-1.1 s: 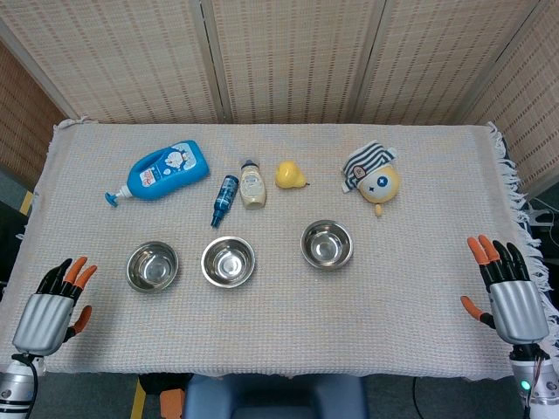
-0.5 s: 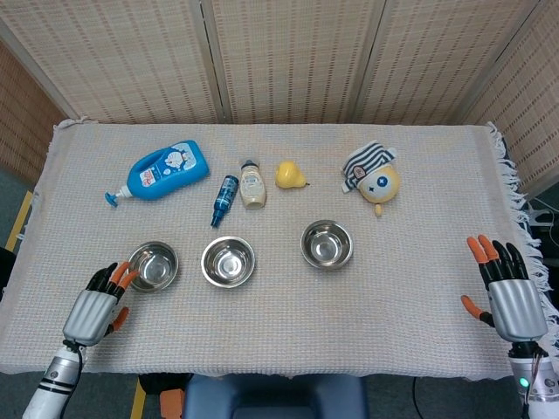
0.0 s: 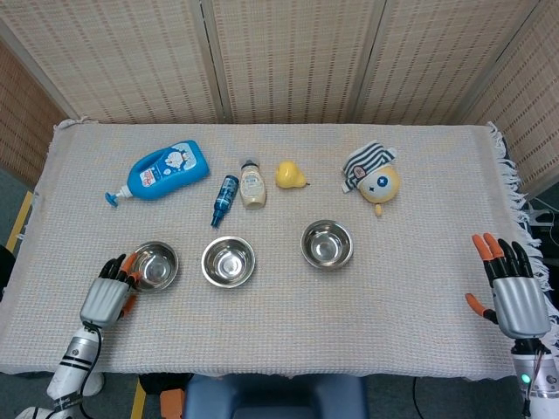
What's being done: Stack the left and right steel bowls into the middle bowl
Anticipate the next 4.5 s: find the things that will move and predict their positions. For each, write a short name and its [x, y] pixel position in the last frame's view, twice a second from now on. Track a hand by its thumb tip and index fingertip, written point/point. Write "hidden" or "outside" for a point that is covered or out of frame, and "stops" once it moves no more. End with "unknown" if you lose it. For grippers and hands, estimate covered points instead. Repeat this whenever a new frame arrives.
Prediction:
steel bowl: [152, 266] [169, 258] [210, 253] [230, 261] stops
steel bowl: [327, 244] [327, 244] [327, 244] [327, 244] [327, 244] [325, 245] [314, 246] [260, 254] [231, 258] [227, 259]
left robot hand: [134, 297]/[139, 274] [159, 281]/[162, 267] [194, 276]/[200, 258] [202, 288]/[216, 252] [170, 295]/[181, 258] [127, 287]/[130, 247] [113, 285]/[114, 244] [95, 285]/[92, 244] [81, 289]/[75, 247] [78, 302]/[76, 258]
right robot hand: [467, 295]/[475, 236] [468, 295]/[477, 236] [469, 296]/[477, 236] [454, 295]/[457, 237] [399, 283]/[385, 232] [340, 277]/[324, 244] [322, 274]/[314, 257] [275, 280]/[262, 264] [259, 279]/[234, 247] [362, 279]/[348, 227]

